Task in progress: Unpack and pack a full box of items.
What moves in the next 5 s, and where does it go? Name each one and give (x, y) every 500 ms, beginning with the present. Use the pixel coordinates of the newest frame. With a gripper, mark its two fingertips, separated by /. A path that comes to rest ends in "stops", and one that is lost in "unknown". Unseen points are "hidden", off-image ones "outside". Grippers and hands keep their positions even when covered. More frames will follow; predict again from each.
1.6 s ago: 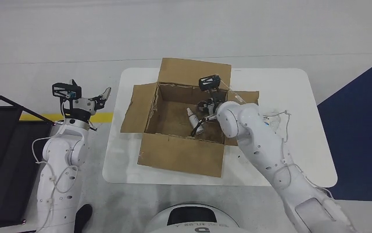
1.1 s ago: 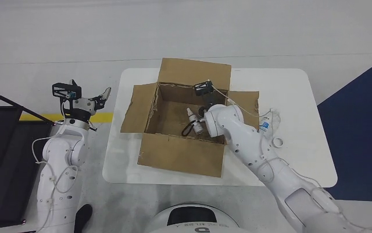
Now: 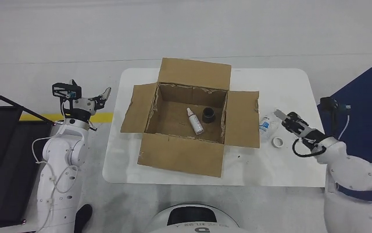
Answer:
white tape roll: (278, 142) (278, 142) (278, 142) (282, 136) (289, 125) (270, 110) (217, 114) (183, 113) (179, 118) (184, 117) (184, 117)
robot's right gripper: (274, 110)/(286, 116) (278, 127)/(290, 135) (281, 140)/(291, 147) (278, 140)/(287, 145) (289, 133)/(290, 133) (267, 111)/(267, 111) (219, 108)/(219, 108) (185, 111)/(185, 111) (171, 116)/(190, 108) (236, 106)/(260, 104) (270, 114)/(288, 130)

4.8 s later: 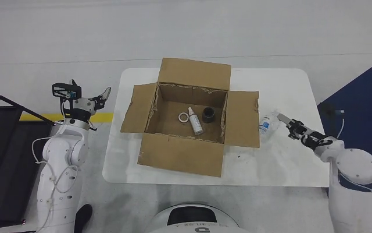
clear water bottle with blue label: (267, 125) (269, 126) (270, 126) (276, 127) (289, 119) (277, 112) (226, 110) (197, 114) (186, 119) (180, 120) (180, 120)
robot's right gripper: (277, 114)/(292, 128) (257, 114)/(281, 129) (256, 120)/(275, 131) (270, 118)/(283, 130) (297, 109)/(298, 121) (276, 108)/(276, 107) (212, 111)/(225, 104) (183, 116)/(200, 106) (175, 123)/(201, 107) (221, 111)/(244, 101) (263, 112)/(270, 116)

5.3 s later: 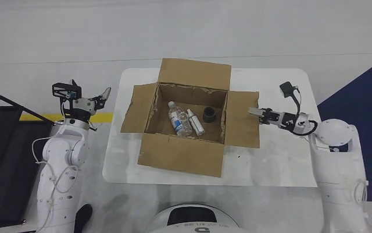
robot's left gripper: (71, 81)/(111, 89) (71, 81)/(111, 89) (71, 81)/(111, 89) (77, 93)/(113, 105) (96, 95)/(125, 111) (98, 91)/(128, 106) (87, 85)/(120, 99) (107, 92)/(135, 109) (107, 74)/(138, 95) (142, 73)/(167, 103) (149, 78)/(169, 107)
robot's right gripper: (247, 109)/(255, 114) (231, 118)/(240, 110) (191, 127)/(211, 115) (189, 120)/(210, 110) (189, 119)/(211, 110) (189, 117)/(211, 108) (213, 113)/(230, 107) (216, 113)/(232, 108) stops

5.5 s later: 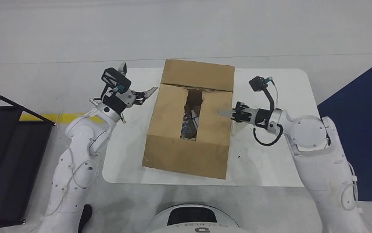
robot's left gripper: (123, 63)/(157, 89) (118, 66)/(153, 91) (118, 66)/(153, 91) (118, 66)/(153, 91) (117, 66)/(151, 91) (120, 94)/(140, 128) (133, 113)/(142, 149) (133, 105)/(142, 139) (125, 95)/(136, 127) (125, 95)/(136, 127) (136, 111)/(138, 145)
robot's right gripper: (217, 111)/(233, 107) (230, 71)/(243, 81) (229, 69)/(230, 73) (226, 93)/(225, 93) (221, 97)/(223, 95) (213, 94)/(219, 93) (210, 90)/(217, 91) stops

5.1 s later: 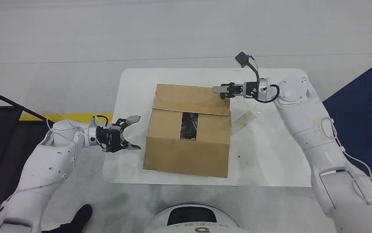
robot's left gripper: (139, 115)/(140, 148) (147, 121)/(144, 158) (135, 100)/(141, 141) (147, 115)/(143, 149) (150, 106)/(150, 144) (154, 90)/(158, 128) (148, 82)/(157, 118) (148, 76)/(159, 112) (147, 75)/(157, 112) (146, 73)/(156, 110) (154, 74)/(159, 109)
robot's right gripper: (212, 90)/(218, 91) (212, 90)/(218, 91) (212, 90)/(218, 91) (212, 90)/(218, 91) (212, 90)/(218, 91) (212, 90)/(218, 91) (216, 93)/(218, 88) (221, 115)/(221, 108) (221, 112)/(222, 109) stops

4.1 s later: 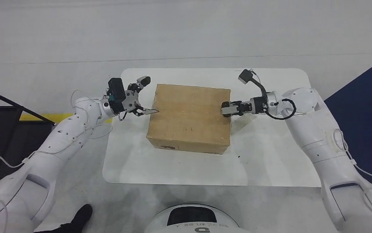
robot's left gripper: (148, 75)/(158, 112) (152, 76)/(161, 113) (155, 74)/(159, 110) (155, 74)/(159, 109) (156, 75)/(162, 111) (164, 81)/(163, 113) (164, 81)/(163, 113) (140, 76)/(155, 109) (131, 75)/(157, 101) (146, 80)/(168, 108) (144, 79)/(167, 105)

